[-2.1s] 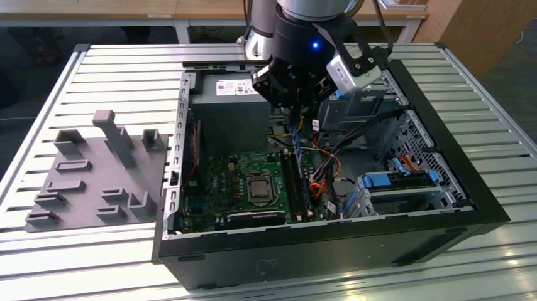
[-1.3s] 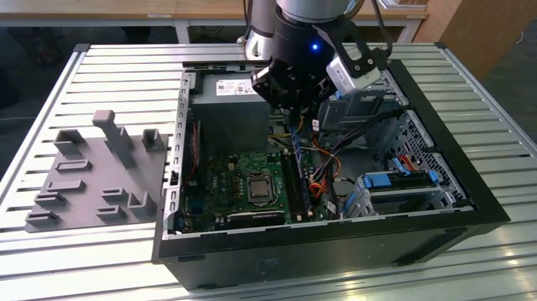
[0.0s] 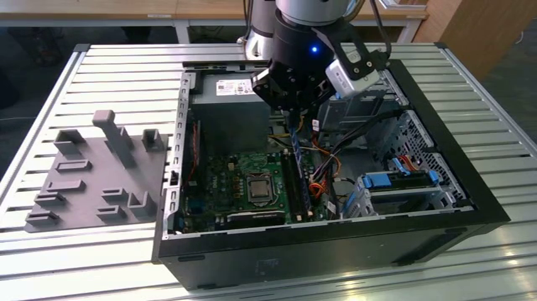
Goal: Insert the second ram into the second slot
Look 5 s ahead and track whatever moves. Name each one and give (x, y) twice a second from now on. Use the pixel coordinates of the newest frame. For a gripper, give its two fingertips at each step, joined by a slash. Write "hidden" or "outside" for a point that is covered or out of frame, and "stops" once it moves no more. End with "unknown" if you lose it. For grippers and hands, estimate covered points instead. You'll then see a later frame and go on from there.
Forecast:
gripper: (294, 124)/(293, 124) (294, 124)/(293, 124) (294, 125)/(293, 126) (293, 127)/(293, 127) (293, 129)/(292, 129) (293, 130)/(292, 130) (293, 131)/(292, 131) stops

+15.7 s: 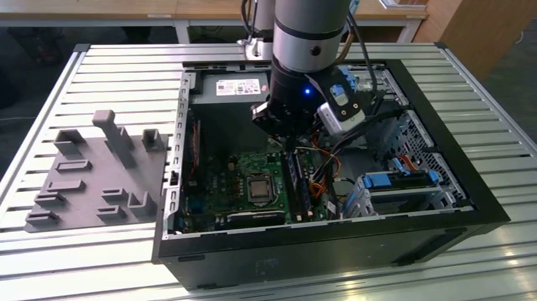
blue RAM stick: (294, 173) (294, 174) (294, 176) (293, 179) (293, 181) (293, 183) stops
gripper: (290, 147)/(290, 147) (290, 148)/(290, 149) (290, 151)/(290, 151) (290, 154)/(289, 154) (291, 157)/(290, 157) (290, 159)/(289, 159) stops

